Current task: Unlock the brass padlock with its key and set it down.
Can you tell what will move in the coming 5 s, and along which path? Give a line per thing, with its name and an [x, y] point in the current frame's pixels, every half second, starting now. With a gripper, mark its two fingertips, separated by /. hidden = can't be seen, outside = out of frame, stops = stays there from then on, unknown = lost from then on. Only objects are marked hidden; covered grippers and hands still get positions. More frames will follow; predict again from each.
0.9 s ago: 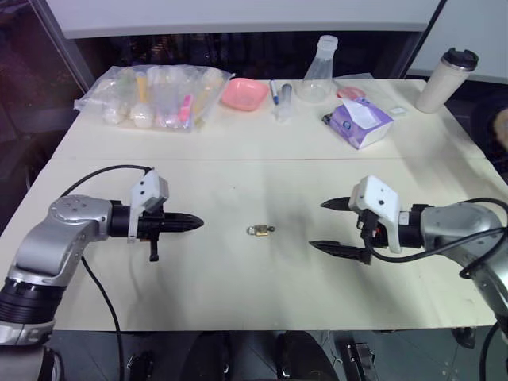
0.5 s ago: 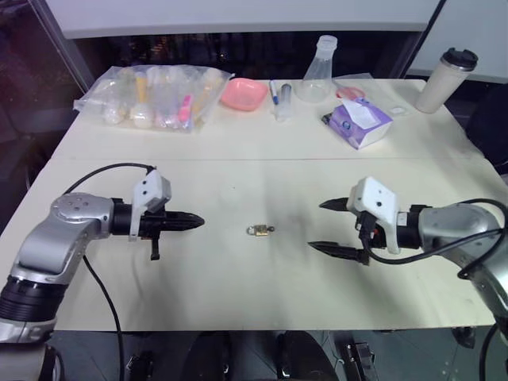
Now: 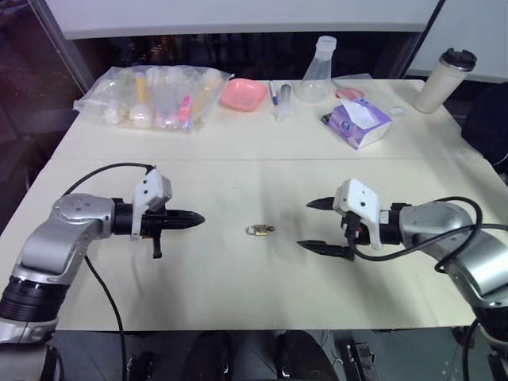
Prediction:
brass padlock: [258, 230] [257, 229] [257, 228] [258, 228] [261, 228] [260, 226] [259, 211] [258, 196] [257, 187] [258, 188] [257, 195]
small silver key: [271, 229] [268, 227] [269, 226] [270, 226] [273, 227] [273, 224] [272, 210] [271, 196] [271, 188] [271, 190] [271, 197]
left gripper: [205, 218]/[205, 221] [206, 217]/[206, 219] [206, 219]/[206, 221] [211, 216]/[211, 222] [237, 210]/[239, 233] [262, 210]/[263, 242] [263, 200]/[264, 223] [264, 191]/[265, 205] [266, 185]/[266, 194] [266, 185]/[266, 196] [267, 192]/[266, 203]
right gripper: [306, 205]/[296, 242] [269, 208]/[264, 242] [255, 216]/[253, 248] [262, 210]/[258, 242] [285, 204]/[276, 238] [300, 196]/[289, 232] [288, 180]/[280, 217] [276, 163]/[271, 202] [267, 160]/[266, 193] [267, 186]/[269, 190] [270, 191]/[271, 199]

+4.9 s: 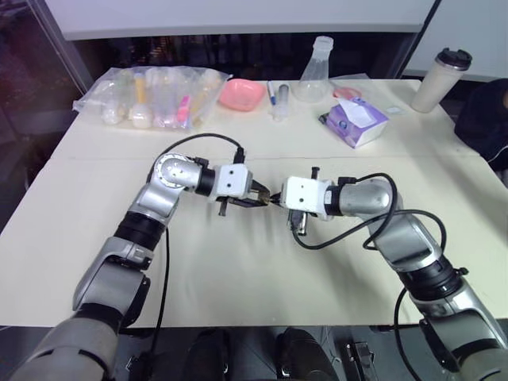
brass padlock: [260, 196] [249, 191] [252, 186] [254, 181] [253, 181] [253, 180] [253, 180] [253, 180] [250, 192] [250, 203] [249, 205]
small silver key: [273, 198] [263, 193] hidden hidden hidden hidden hidden hidden hidden [264, 207] [263, 206]
left gripper: [270, 193]/[268, 204] [257, 190]/[257, 200] [260, 184]/[259, 194] [263, 179]/[261, 188] [252, 156]/[256, 179] [249, 160]/[252, 173] [251, 179]/[250, 181] [238, 189]/[238, 191] [218, 189]/[218, 191] [210, 188]/[210, 191] [210, 194]/[210, 197]
right gripper: [270, 197]/[271, 200] [269, 166]/[271, 196] [263, 171]/[264, 190] [257, 176]/[256, 184] [256, 176]/[256, 183] [256, 175]/[257, 183] [257, 175]/[258, 183] [257, 177]/[258, 184] [253, 190]/[254, 197] [256, 195]/[258, 217] [270, 189]/[272, 225]

